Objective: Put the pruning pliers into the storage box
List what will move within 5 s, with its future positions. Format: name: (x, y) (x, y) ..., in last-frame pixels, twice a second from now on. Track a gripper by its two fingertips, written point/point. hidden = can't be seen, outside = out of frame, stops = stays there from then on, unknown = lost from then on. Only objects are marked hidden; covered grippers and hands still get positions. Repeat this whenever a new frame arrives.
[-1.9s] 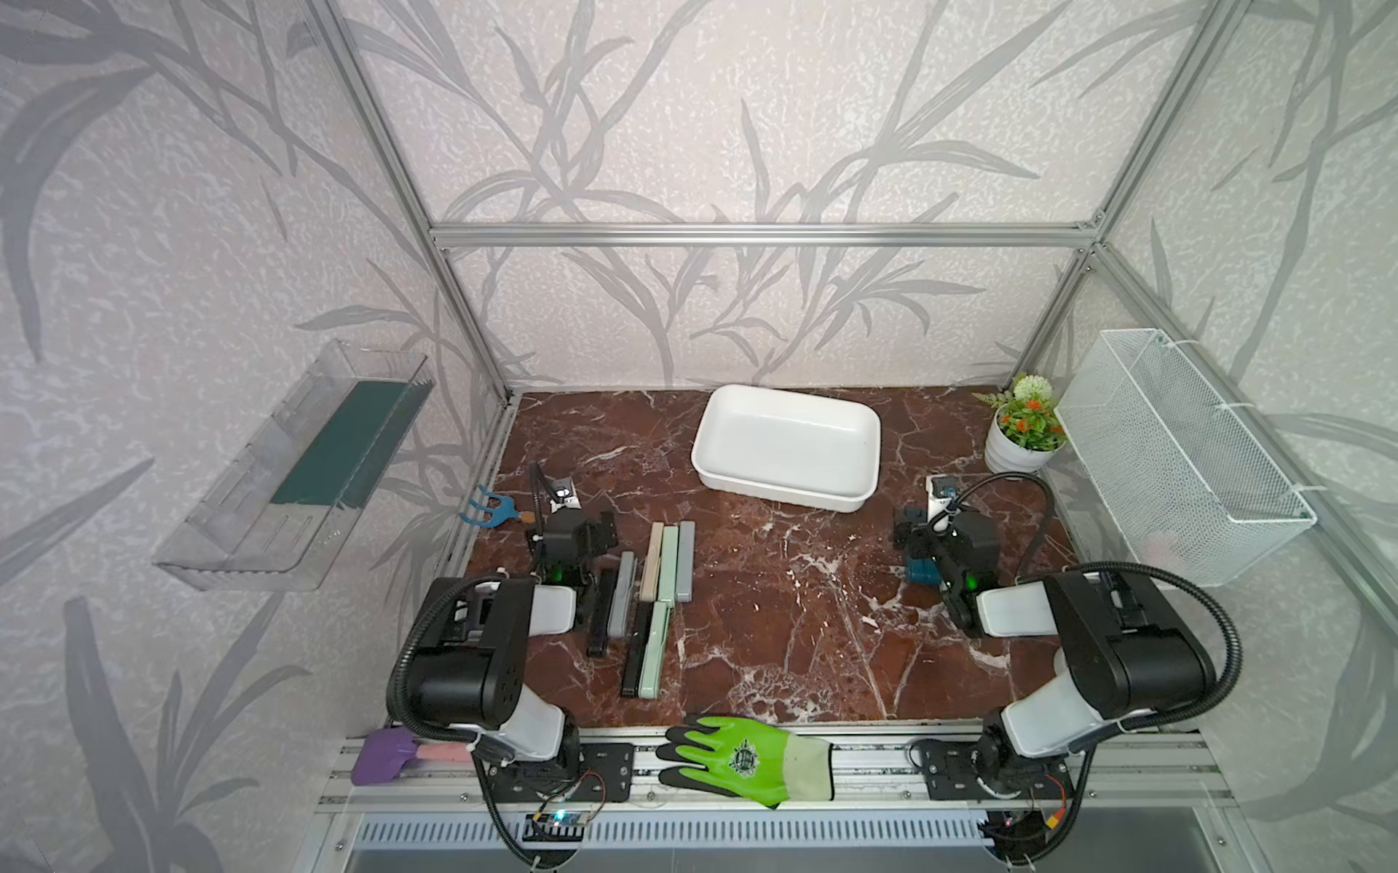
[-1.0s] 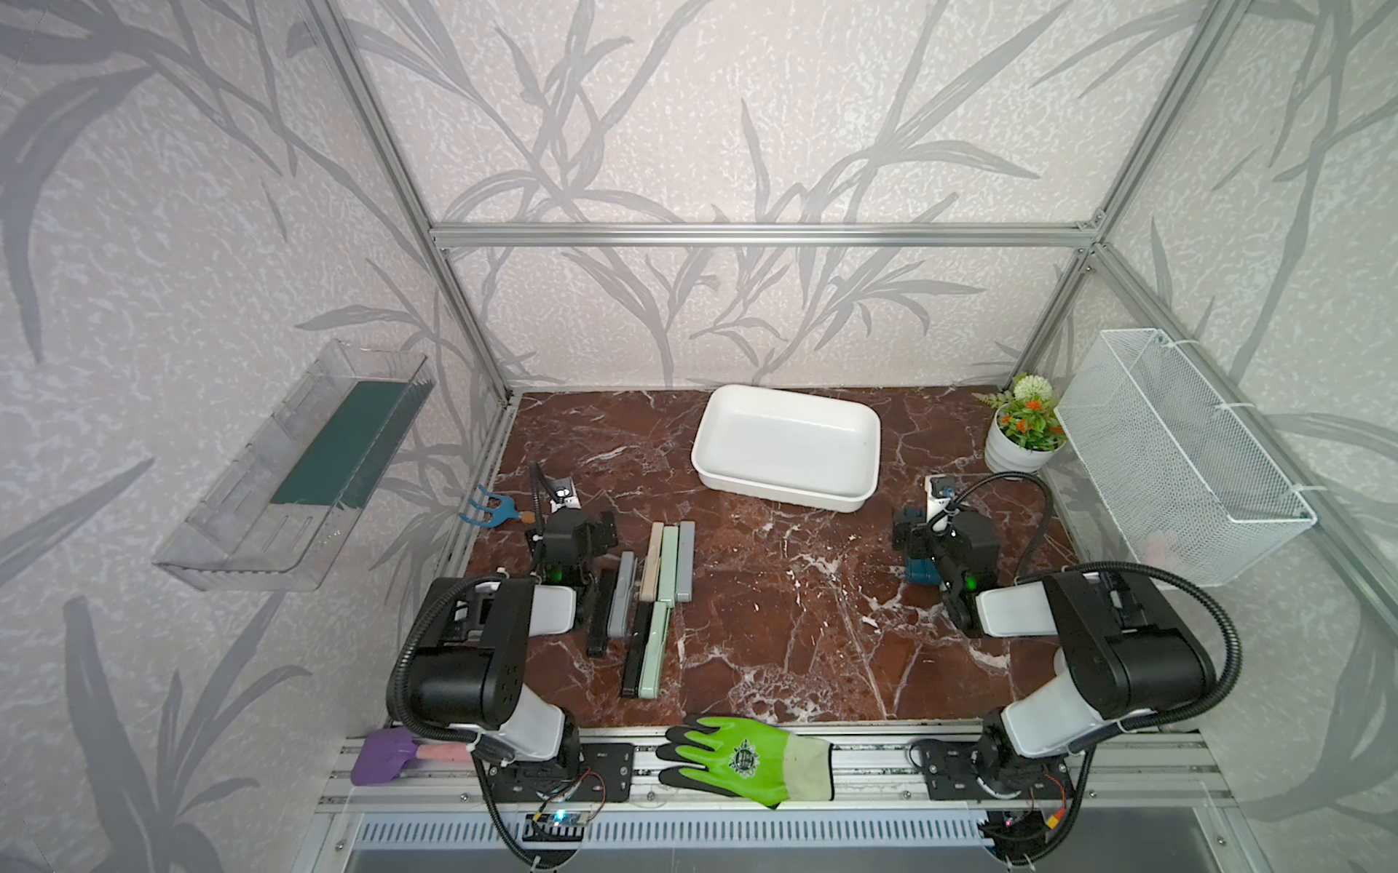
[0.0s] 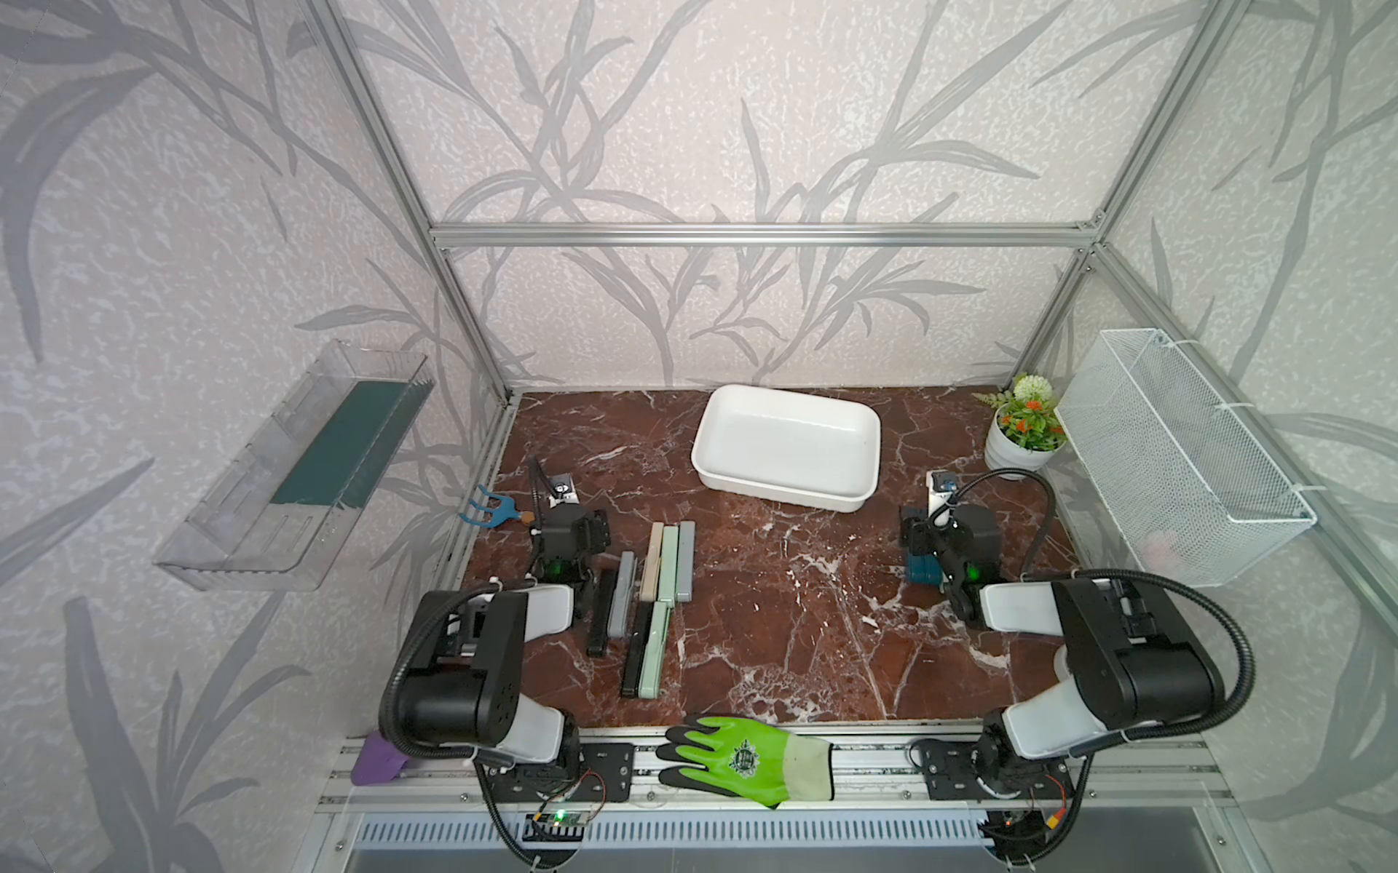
dark teal pliers: (913, 550) (913, 550) (913, 550) (913, 550) (913, 550) (913, 550) (909, 548) (900, 546) (900, 541) (890, 496) (863, 455)
left gripper: (605, 513)/(607, 541) (634, 444)/(637, 477) (653, 439)/(653, 474) (662, 458)/(660, 493) (662, 458)/(660, 493) (662, 458)/(660, 493) (664, 458)/(662, 493) (664, 458)/(662, 493) (664, 458)/(662, 493) (669, 451)/(667, 484) (678, 442)/(675, 471)
right gripper: (902, 530)/(924, 533) (907, 512)/(932, 513) (900, 527)/(928, 528) (891, 546)/(920, 548) (896, 551)/(924, 553) (897, 553)/(924, 556) (891, 557)/(920, 559) (885, 557)/(909, 559) (889, 548)/(909, 550) (879, 504)/(899, 506) (853, 464)/(873, 466)

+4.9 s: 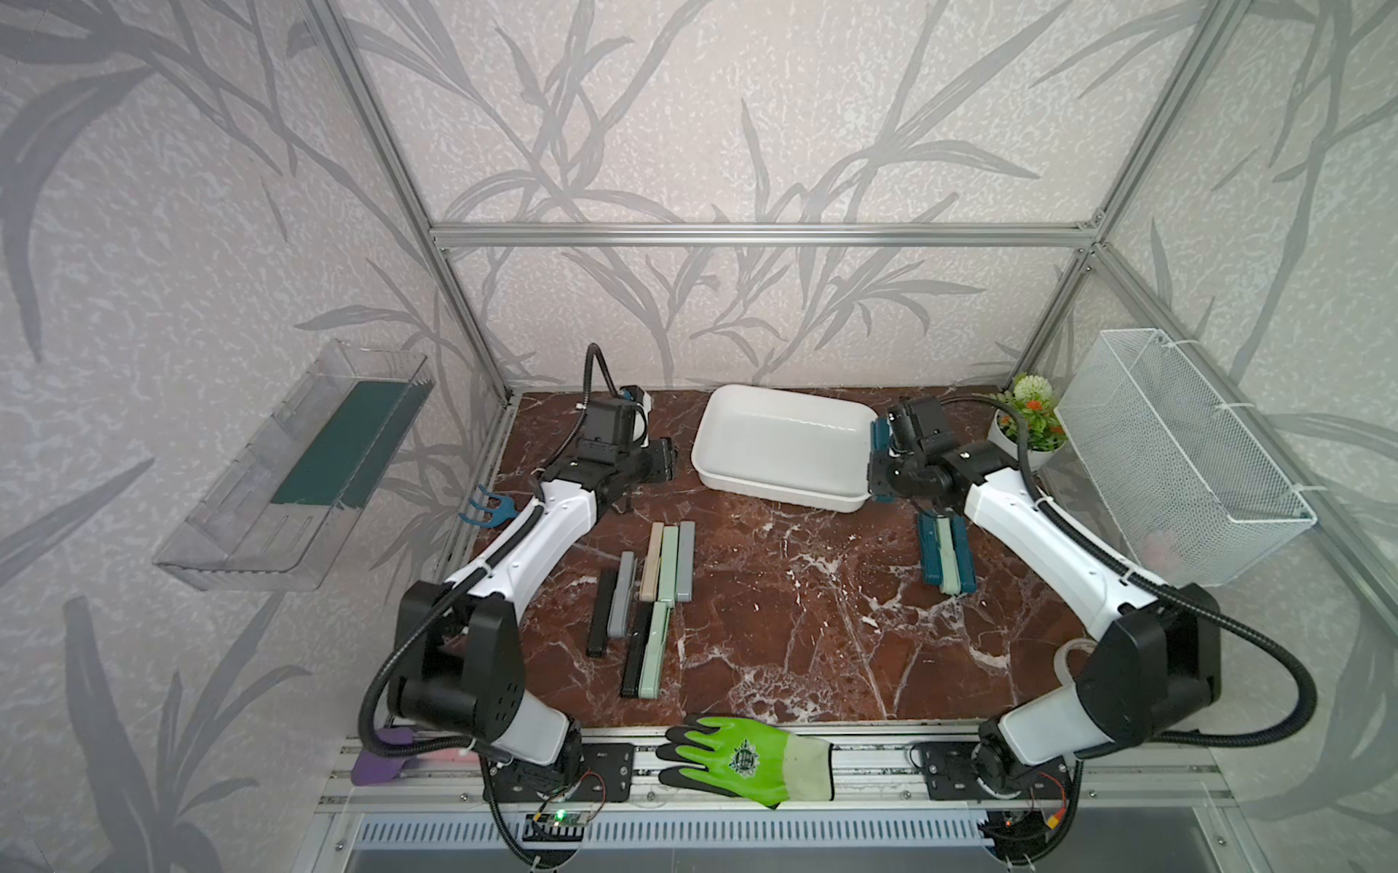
white storage box: (786, 447) (786, 447) (789, 453) (797, 466) (808, 477) stops
dark teal pliers: (882, 463) (811, 434) (766, 429) (756, 456) (754, 475) (750, 479) (740, 476) stops
left gripper: (673, 445)/(671, 478) (694, 432)/(687, 451) (707, 437)/(698, 447) (716, 463)/(707, 468) (727, 482)/(718, 487) (730, 486)/(719, 491) (699, 463)/(691, 481) (662, 452)/(655, 478) stops
right gripper: (872, 471)/(891, 474) (803, 443)/(821, 444) (759, 437)/(777, 437) (748, 462)/(766, 462) (747, 480)/(765, 480) (742, 484)/(759, 484) (732, 480)/(750, 480) (725, 476)/(743, 476) (722, 476)/(741, 476) (725, 465)/(746, 466) (733, 451)/(754, 453)

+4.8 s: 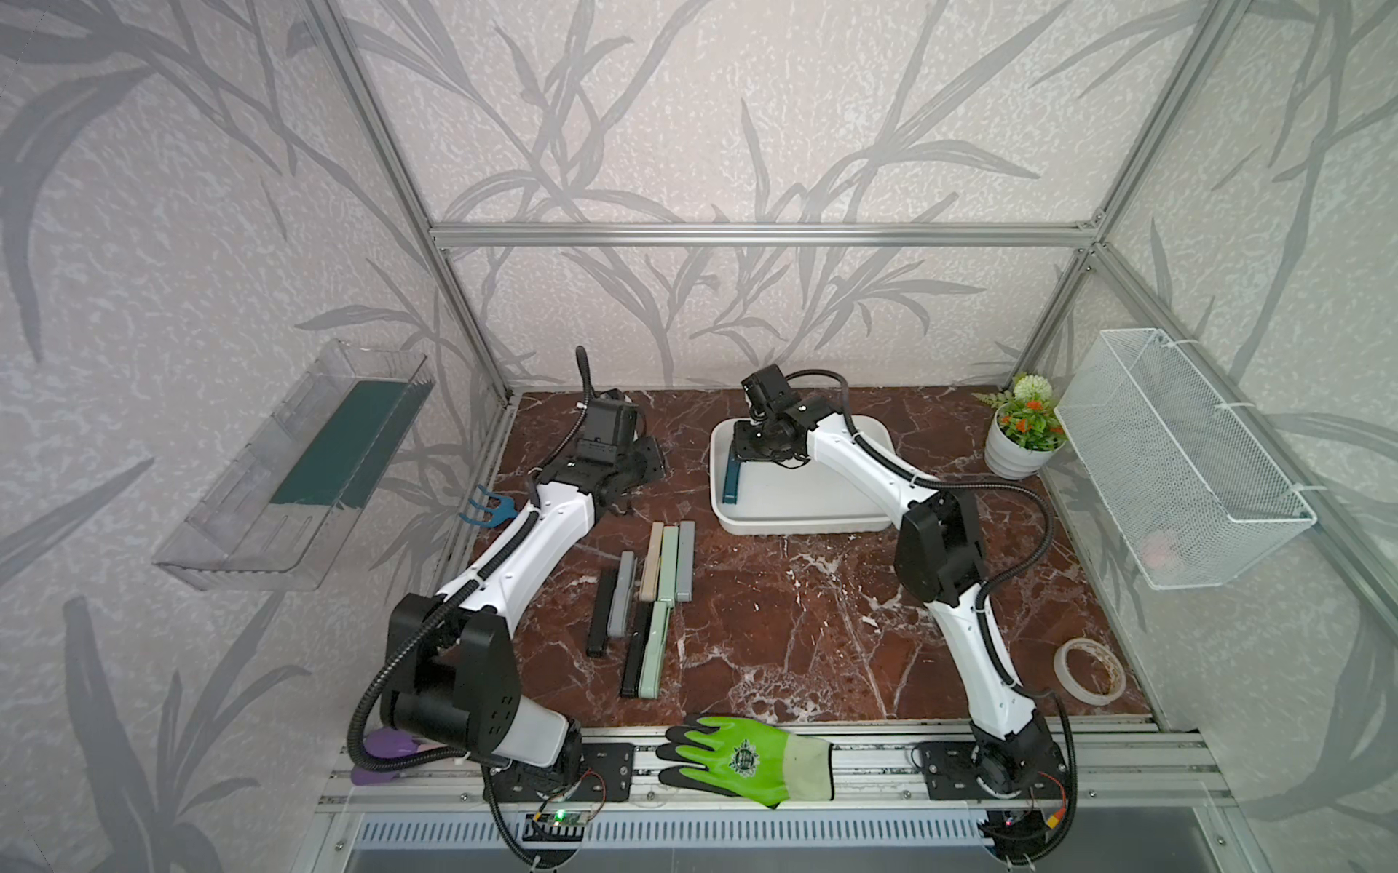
left gripper: (662, 458)/(653, 485) (681, 459)/(673, 484) (700, 460)/(693, 483) (703, 461)/(697, 482) stops
right gripper: (732, 450)/(754, 452) (734, 454)/(755, 456) (736, 458)/(756, 460) (738, 459)/(758, 461) (782, 450)/(804, 452) (897, 479)/(923, 481) (912, 526)/(939, 528) (920, 561)/(947, 564) (919, 570)/(947, 572) (921, 560)/(945, 562) (918, 551)/(939, 553)

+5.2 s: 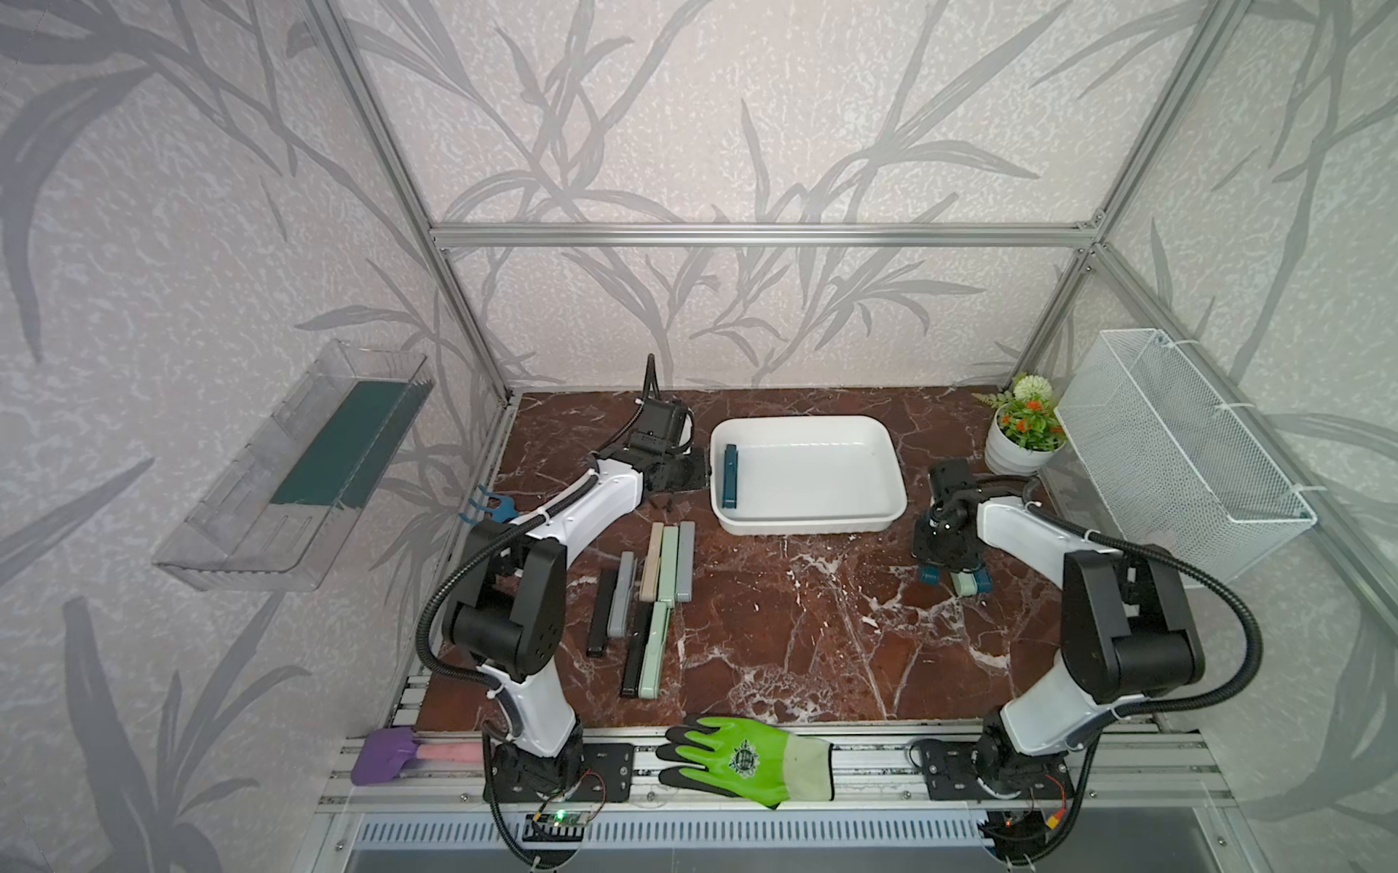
dark teal pliers: (928, 543) (893, 469) (779, 457) (761, 462) (749, 469) stops
right gripper: (917, 550)/(937, 552) (885, 478)/(904, 478) (772, 464)/(790, 464) (753, 468)/(770, 468) (741, 474)/(758, 474) (736, 469)/(756, 469) (738, 461)/(760, 463) (852, 456)/(876, 458) (945, 553)/(971, 557) (957, 573)/(984, 578) (951, 572)/(977, 576)

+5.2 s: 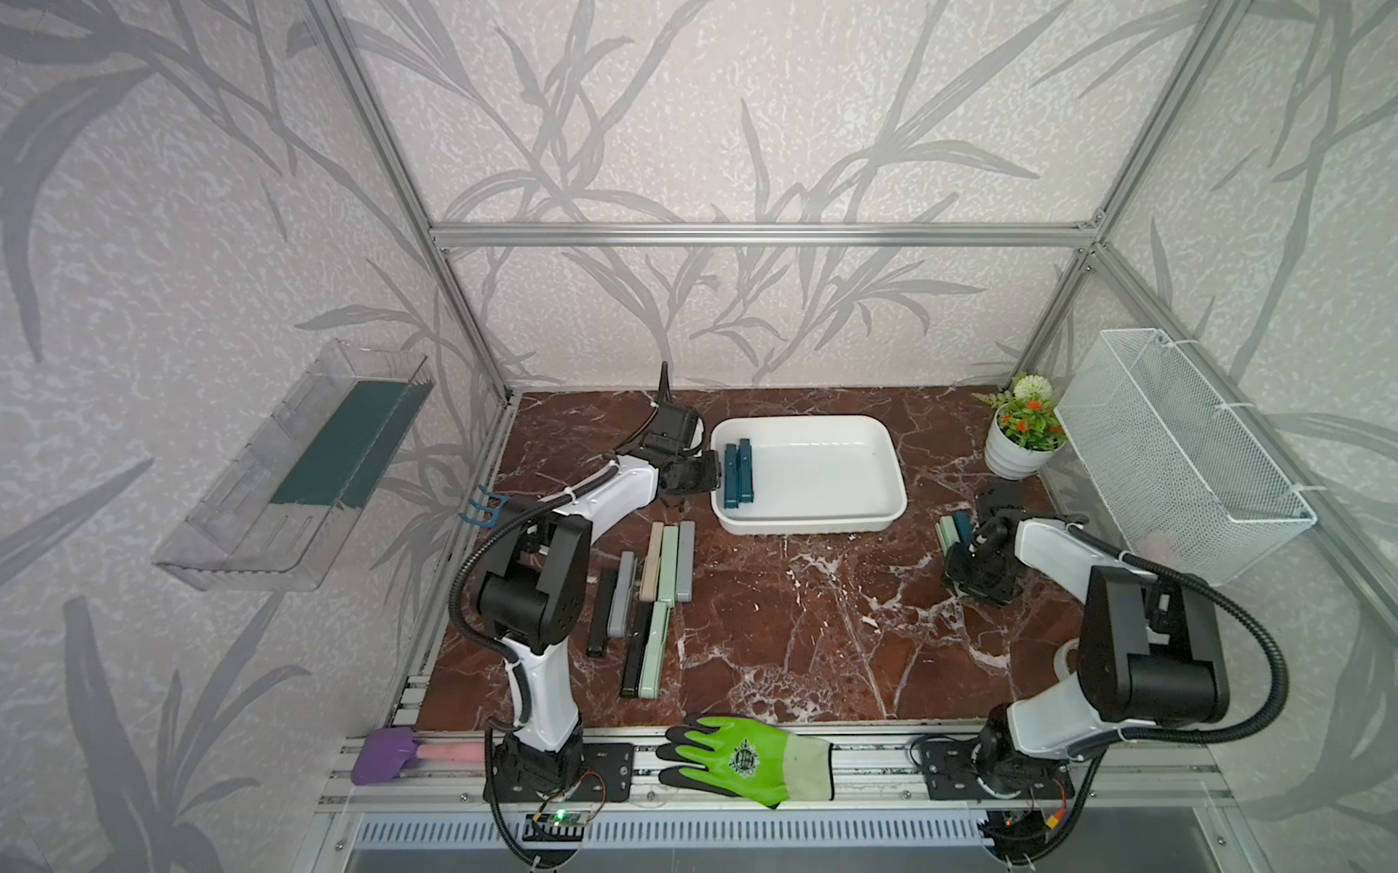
pale green pliers: (952, 554) (937, 546) (937, 546) (937, 548) (923, 530) (861, 479) (773, 465) (771, 478) (765, 471) stops
right gripper: (948, 570)/(974, 574) (924, 559)/(952, 563) (924, 546)/(948, 550) (924, 548)/(946, 550) (911, 532)/(932, 534) (851, 483)/(870, 485) (765, 469)/(782, 469) (760, 480)/(780, 480) (756, 474)/(773, 474) stops

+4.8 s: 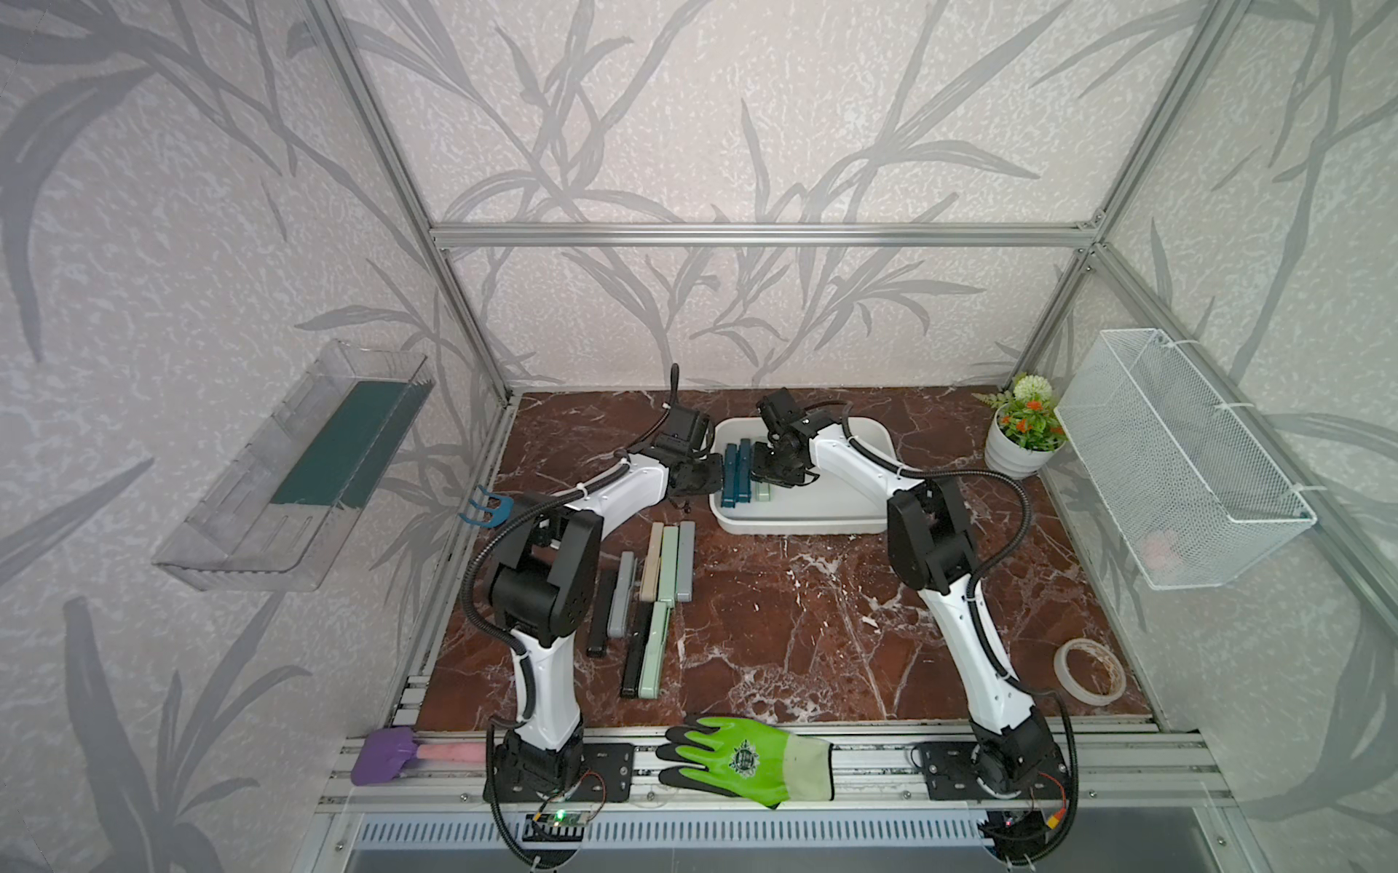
dark teal pliers: hidden hidden hidden (965, 545) (965, 545) (964, 544) (962, 543) (955, 512) (886, 475) (818, 471) (800, 476)
right gripper: (754, 471)/(773, 474) (755, 461)/(776, 463) (767, 450)/(789, 452) (820, 450)/(844, 453) (867, 488)/(891, 491) (915, 525)/(939, 528) (951, 554)/(974, 557) (944, 531)/(965, 533) (879, 502)/(899, 503) (813, 493)/(831, 493) (793, 493)/(810, 493)

